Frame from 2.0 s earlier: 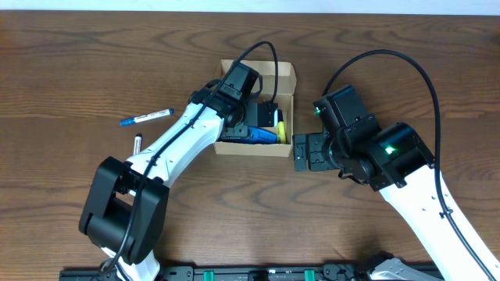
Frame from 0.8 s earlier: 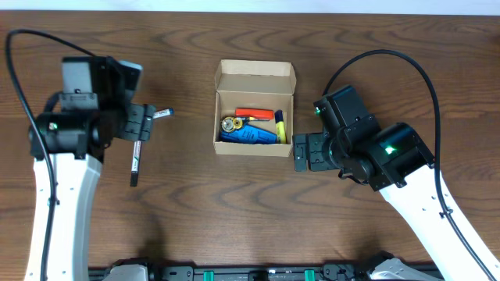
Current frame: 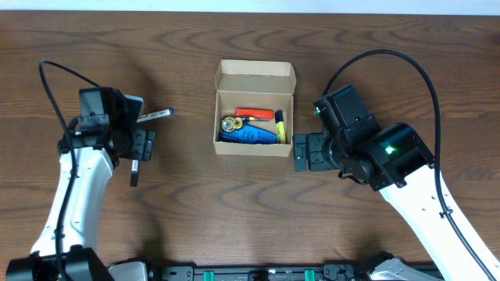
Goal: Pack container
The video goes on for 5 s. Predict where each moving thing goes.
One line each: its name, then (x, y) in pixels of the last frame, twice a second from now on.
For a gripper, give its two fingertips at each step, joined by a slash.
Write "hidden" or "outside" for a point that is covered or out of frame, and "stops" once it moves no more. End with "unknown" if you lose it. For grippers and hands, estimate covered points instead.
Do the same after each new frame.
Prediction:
black-capped white marker: (136, 160) (136, 160) (136, 157) (138, 150) hidden hidden hidden hidden (254, 123) stops
robot's left gripper: (115, 136)/(147, 142) (126, 149)/(152, 154) (131, 151)/(152, 154) (139, 150)/(142, 150) (157, 95)/(159, 95) (251, 109)/(251, 111) (256, 115)/(256, 117) (260, 104)/(260, 106) (258, 97)/(257, 112) (231, 66)/(240, 84) (119, 80)/(149, 82)

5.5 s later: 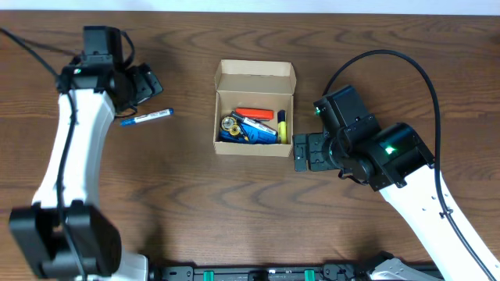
blue-capped white marker: (147, 117) (147, 117) (147, 117) (147, 117) (147, 117) (147, 117) (147, 117) (146, 119) (154, 115) (216, 87) hidden
robot's left gripper: (118, 104)/(152, 85) (135, 130)/(154, 102) (136, 133)/(150, 104) (137, 134)/(152, 105) (136, 132)/(148, 109) (133, 132)/(145, 109) (133, 130)/(144, 108) (138, 121)/(141, 115) (150, 110)/(150, 109) (234, 71)/(235, 73) (257, 109)/(257, 111)

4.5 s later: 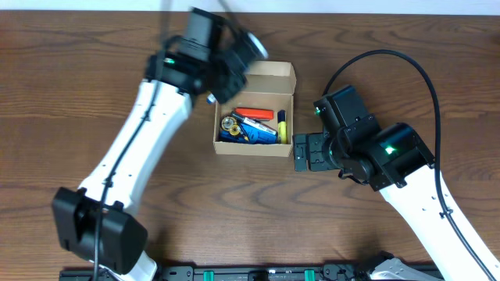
blue-capped white marker: (216, 87) hidden (255, 123) (255, 123) (255, 123) (255, 123) (255, 123) (255, 123) (253, 123) stops
cardboard box with hinged lid: (255, 108) (255, 108) (255, 108) (255, 108) (255, 108) (255, 108) (255, 108) (255, 108) (252, 100) (250, 96) (249, 105)
robot's left gripper: (234, 71)/(235, 73) (257, 109)/(257, 111) (257, 105)/(257, 118) (245, 83)/(246, 84) (177, 55)/(178, 55) (185, 63)/(186, 62) (202, 74)/(203, 74) (213, 78)/(213, 78) (219, 76)/(219, 75) (217, 69)/(217, 68) (216, 49)/(216, 48)
robot's right gripper: (295, 151)/(339, 148) (295, 151)/(339, 148) (295, 151)/(339, 148) (295, 151)/(339, 148) (292, 144)/(335, 141) (310, 107)/(310, 107) (323, 86)/(323, 86) (299, 88)/(299, 88) (286, 84)/(286, 84) (282, 75)/(282, 75) (276, 65)/(276, 65)

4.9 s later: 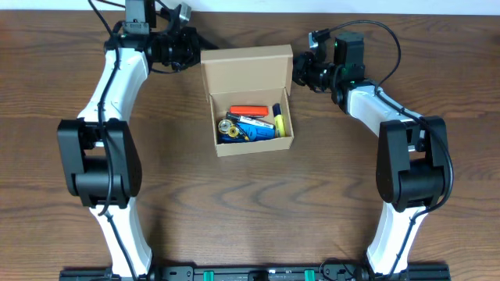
cardboard box with hinged lid: (248, 101) (252, 122) (253, 122) (253, 122) (253, 123) (251, 122) stops
robot's left gripper: (216, 49)/(216, 49) (216, 79)/(216, 79) (225, 117)/(225, 117) (223, 130)/(224, 130) (217, 131)/(218, 131) (203, 117)/(204, 117) (192, 133)/(193, 133) (185, 172)/(186, 172) (164, 182)/(202, 190) (157, 189)/(196, 195) (141, 171)/(182, 182)
robot's right gripper: (277, 65)/(277, 65) (283, 84)/(283, 84) (293, 105)/(293, 105) (291, 124)/(291, 124) (300, 126)/(300, 126) (303, 128)/(303, 128) (297, 145)/(297, 145) (306, 171)/(306, 171) (295, 185)/(335, 173) stops

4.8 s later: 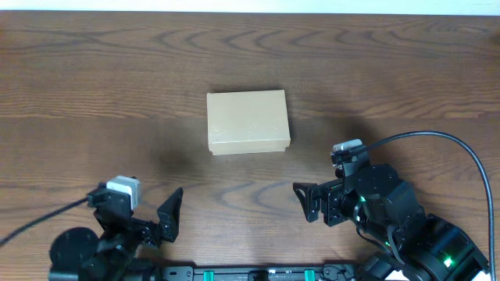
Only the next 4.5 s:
robot's left gripper: (137, 178)/(180, 189) (151, 167)/(189, 178) (155, 165)/(192, 176) stops
robot's right gripper: (295, 185)/(334, 173) (295, 185)/(334, 173) (295, 186)/(334, 173) (295, 186)/(334, 173) (297, 189)/(336, 170) (300, 203)/(334, 182) stops

